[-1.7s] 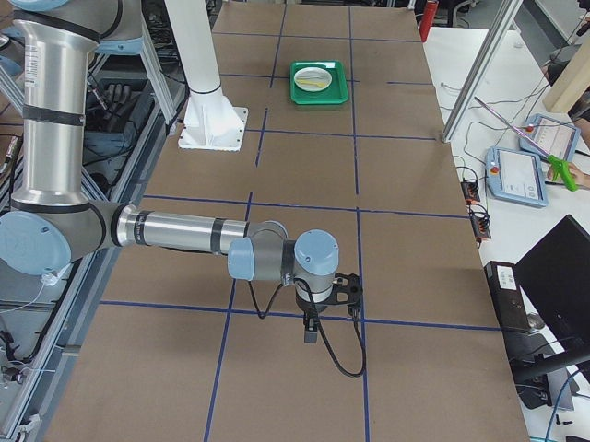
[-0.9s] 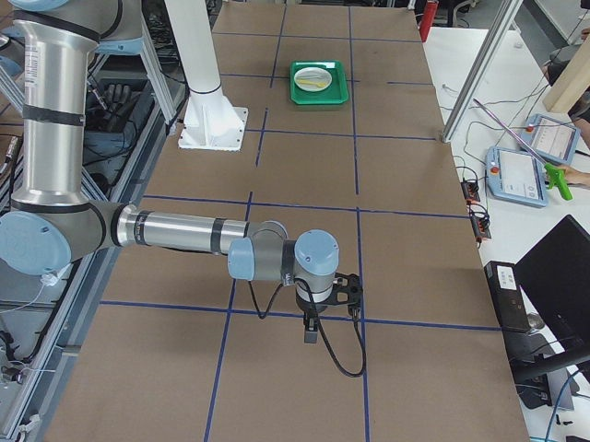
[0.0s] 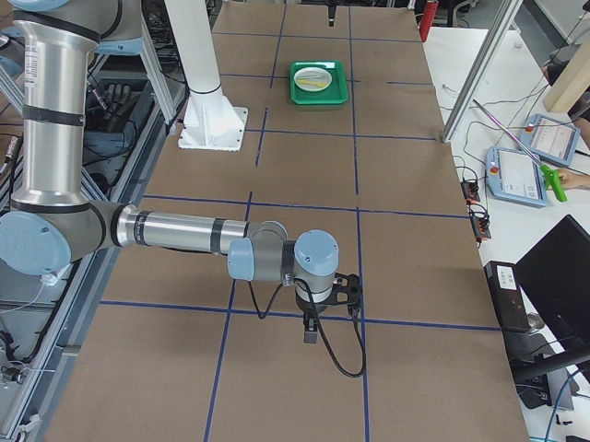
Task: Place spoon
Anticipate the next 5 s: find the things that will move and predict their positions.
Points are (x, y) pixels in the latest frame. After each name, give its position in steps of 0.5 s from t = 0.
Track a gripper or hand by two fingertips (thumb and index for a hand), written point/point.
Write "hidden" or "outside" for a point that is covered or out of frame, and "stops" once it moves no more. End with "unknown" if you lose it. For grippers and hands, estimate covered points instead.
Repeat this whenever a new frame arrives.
reacher tool with green handle: (524, 149) (524, 150) (524, 150) (524, 149) (529, 145) (532, 140) (534, 133) (536, 126) (542, 150) (551, 197) (558, 211)
human hand: (554, 170)/(546, 183) (555, 170)/(547, 184) (555, 172)/(547, 185) (557, 173)/(548, 185) (563, 168)/(549, 179) (566, 166)/(550, 176) outside outside outside outside outside
robot's left gripper: (331, 22)/(329, 30) (327, 50)/(324, 58) (322, 73)/(320, 82) (319, 78)/(317, 86) (315, 82)/(313, 89) (313, 84)/(311, 91) (312, 85)/(311, 91) (312, 86)/(310, 91) (311, 88)/(310, 90) (311, 87)/(311, 88) (312, 73)/(311, 75)

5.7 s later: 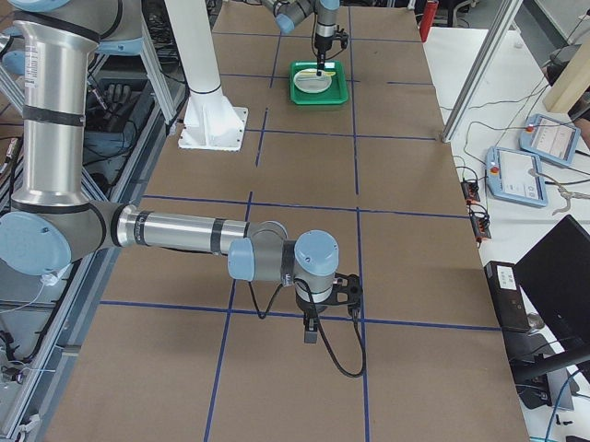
yellow plastic spoon: (319, 73) (318, 81) (316, 89) (315, 97) stops
reacher tool with green handle: (564, 193) (558, 161) (553, 130) (542, 120) (541, 138) (533, 140) stops
human hand: outside outside outside outside (580, 159)/(565, 172) (569, 162)/(554, 173) (564, 163)/(549, 174) stops
robot's left gripper: (317, 78)/(317, 80) (319, 89)/(319, 90) (315, 96)/(315, 98) (313, 98)/(313, 100) (318, 88)/(318, 96) (336, 53)/(336, 62) (355, 15)/(353, 24) outside outside outside/(319, 3) outside/(318, 3)

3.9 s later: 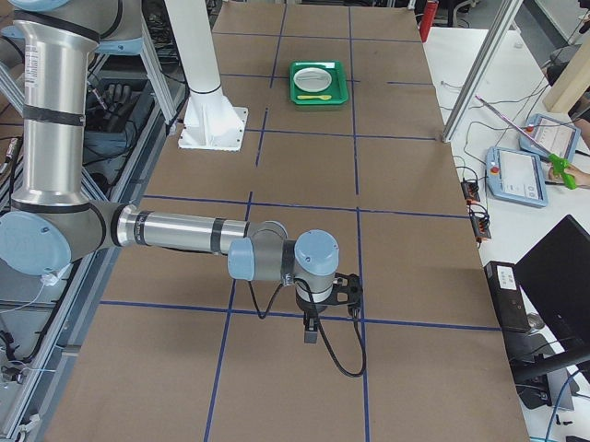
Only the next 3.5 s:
robot's left gripper: outside outside/(320, 2) stops

